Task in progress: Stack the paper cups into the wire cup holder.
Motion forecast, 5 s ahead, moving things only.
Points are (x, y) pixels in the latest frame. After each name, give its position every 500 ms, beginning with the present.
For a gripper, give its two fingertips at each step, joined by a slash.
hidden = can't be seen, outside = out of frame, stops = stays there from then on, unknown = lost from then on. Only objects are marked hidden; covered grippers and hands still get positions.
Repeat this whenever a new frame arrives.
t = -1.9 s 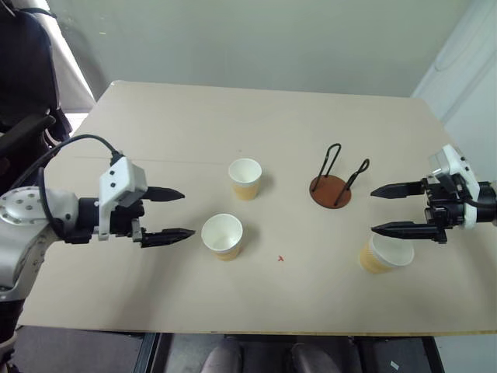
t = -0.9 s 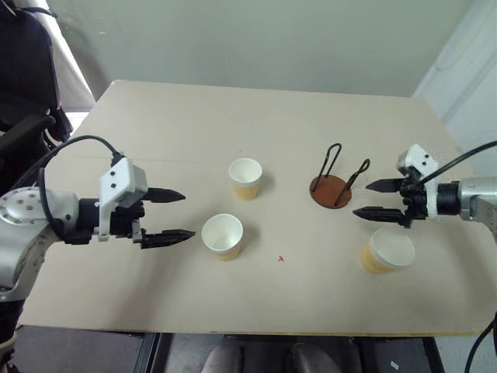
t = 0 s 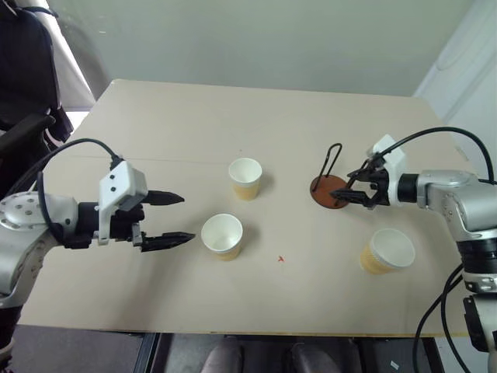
wire cup holder with brown base: (334, 182) (335, 183) (319, 201) (290, 241) (287, 251) stops
tan paper cup: (387, 251) (387, 251) (387, 251) (387, 251) (387, 251) (387, 251) (387, 251) (386, 251) (385, 251) (382, 252) (369, 198)
left gripper: (185, 200)/(196, 235) (184, 200)/(195, 235) (184, 199)/(195, 234) (187, 198)/(197, 234) (188, 199)/(197, 235) (188, 197)/(197, 233) (198, 189)/(203, 229) (231, 196)/(222, 251) (227, 198)/(220, 251) (226, 194)/(221, 247) (224, 192)/(220, 244)
right gripper: (347, 175)/(330, 194) (341, 181)/(338, 186) (328, 199)/(326, 203) (305, 239)/(304, 246) (299, 252)/(299, 259) (310, 244)/(311, 273) (347, 209)/(353, 252) (379, 242)/(385, 286) (395, 250)/(399, 288) (391, 255)/(389, 276) (387, 203)/(371, 218)

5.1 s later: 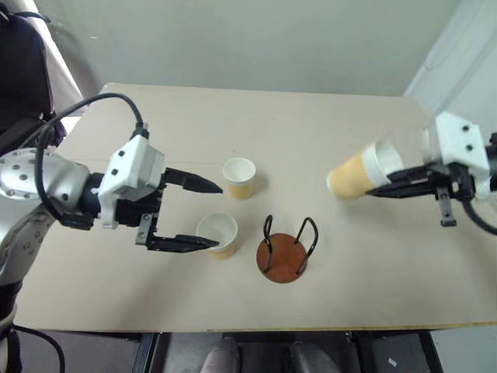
tan paper cup: (363, 171) (314, 196) (305, 218) (290, 245) (295, 246) stops
tan paper cup: (221, 236) (221, 236) (221, 236) (221, 236) (221, 236) (221, 236) (217, 237) (229, 183) (288, 182) (297, 211) (296, 225)
left gripper: (223, 192)/(220, 244) (221, 195)/(218, 246) (217, 204)/(214, 252) (217, 204)/(214, 253) (211, 221)/(205, 266) (217, 233)/(206, 276) (220, 248)/(220, 257) (229, 192)/(235, 202) (287, 191)/(291, 204) (292, 221)/(294, 233) (290, 236)/(290, 246)
right gripper: (386, 176)/(366, 193) (337, 198)/(320, 218) (322, 221)/(311, 238) (301, 218)/(315, 256) (393, 197)/(398, 226) (385, 196)/(389, 232) (389, 191)/(390, 226) (388, 188)/(387, 224) (382, 187)/(379, 224) (382, 193)/(378, 230) (383, 197)/(378, 233)

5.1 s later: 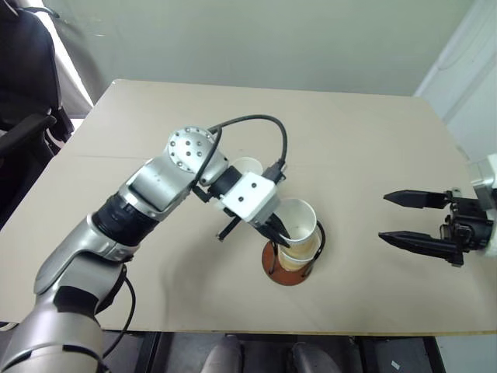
tan paper cup: (296, 227) (297, 234) (299, 242) stops
tan paper cup: (245, 179) (245, 179) (246, 179) (253, 178) (253, 177) (251, 171) (259, 165) (288, 206) (296, 217) (302, 237) (297, 238)
left gripper: (290, 238)/(290, 247) (297, 222)/(282, 246) (293, 196)/(268, 235) (250, 160)/(248, 194) (260, 173)/(258, 200) (257, 176)/(260, 184) (255, 171)/(264, 187) (284, 216)/(286, 233) (292, 225)/(284, 243) (295, 217)/(275, 243) (258, 155)/(242, 197)
right gripper: (384, 197)/(378, 234) (383, 194)/(376, 230) (381, 193)/(375, 230) (376, 198)/(372, 236) (377, 196)/(372, 233) (377, 197)/(372, 234) (378, 195)/(373, 232) (378, 194)/(373, 233) (380, 200)/(373, 241) (382, 204)/(374, 247) (381, 209)/(379, 255)

